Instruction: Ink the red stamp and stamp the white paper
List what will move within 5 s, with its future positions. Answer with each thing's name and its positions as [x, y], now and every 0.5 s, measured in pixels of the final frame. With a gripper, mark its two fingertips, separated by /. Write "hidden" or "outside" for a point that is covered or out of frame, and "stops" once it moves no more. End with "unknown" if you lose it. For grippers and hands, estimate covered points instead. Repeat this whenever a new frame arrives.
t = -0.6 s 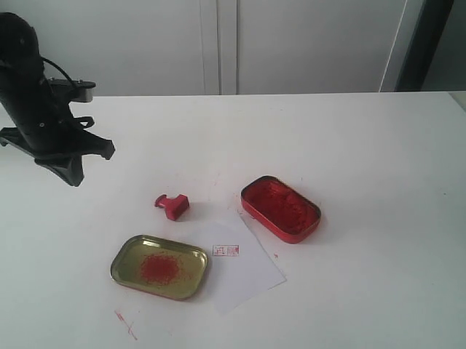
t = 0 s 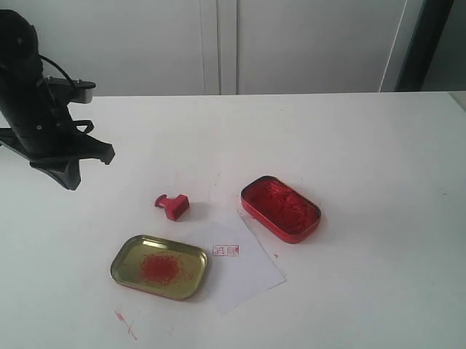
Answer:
robot's left gripper: [73, 183]/[76, 184] [59, 189]/[62, 189] [51, 182]/[54, 182] [19, 184]/[22, 184] outside/[3, 201] outside outside outside outside outside outside

